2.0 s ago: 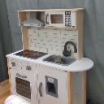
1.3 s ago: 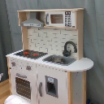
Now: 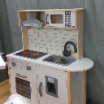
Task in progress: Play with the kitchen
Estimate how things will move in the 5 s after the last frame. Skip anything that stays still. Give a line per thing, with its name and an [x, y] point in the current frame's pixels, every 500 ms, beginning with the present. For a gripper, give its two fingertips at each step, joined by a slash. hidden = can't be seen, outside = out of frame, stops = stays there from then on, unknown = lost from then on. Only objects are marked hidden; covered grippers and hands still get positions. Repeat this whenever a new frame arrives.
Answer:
gripper: [4, 55]/[8, 61] [8, 50]/[11, 57] [11, 46]/[13, 53] [15, 43]/[16, 51] [21, 41]/[21, 49] [29, 41]/[28, 50] [35, 43]/[32, 51] [42, 45]/[37, 53] [47, 47]/[42, 54] [53, 49]/[47, 55] [57, 52]/[50, 57]

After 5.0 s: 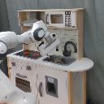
small silver pot: [57, 61] [57, 61] [57, 61] [57, 61] [57, 61] [57, 61] [57, 61] [57, 60] [57, 57] [53, 53] [44, 50]
gripper: [57, 52]/[50, 57] [57, 53]/[51, 58] [57, 54]/[50, 59] [56, 56]/[49, 61] [54, 56]/[47, 60] [56, 59]/[48, 62] [57, 60]/[49, 63] [55, 62]/[51, 63] [51, 60]/[51, 60] [47, 55]/[47, 55] [37, 52]/[37, 52]

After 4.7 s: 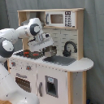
small silver pot: [50, 51] [41, 49] [35, 48] [32, 48] [31, 47] [29, 47] [28, 47] [27, 47] [26, 48] [26, 49] [26, 50]
gripper: [44, 54]/[44, 54] [34, 51]/[34, 51] [29, 51]/[29, 51] [27, 50]/[27, 50] [25, 50]/[25, 50] [24, 50]/[24, 50] [23, 50]/[23, 50] [22, 50]/[22, 50] [21, 50]/[21, 50] [22, 51]/[22, 51] [25, 50]/[19, 53]

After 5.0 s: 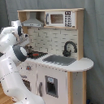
gripper: [25, 50]/[19, 53] [23, 43]/[17, 47] [18, 40]/[13, 45] [14, 39]/[10, 45] [10, 39]/[7, 45] [7, 38]/[6, 45] [4, 39]/[4, 45] [1, 42]/[2, 48] outside outside outside

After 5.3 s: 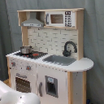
gripper: outside outside outside outside outside outside outside outside outside outside/[1, 64] outside/[2, 64]

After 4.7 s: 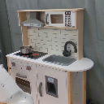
gripper: outside/[2, 64] outside/[3, 64] outside/[6, 65] [5, 64]/[11, 66] [9, 64]/[16, 66] [12, 65]/[18, 66] [12, 65]/[19, 66] [10, 64]/[17, 65] [8, 63]/[15, 65] [8, 63]/[16, 64] [10, 64]/[16, 64]

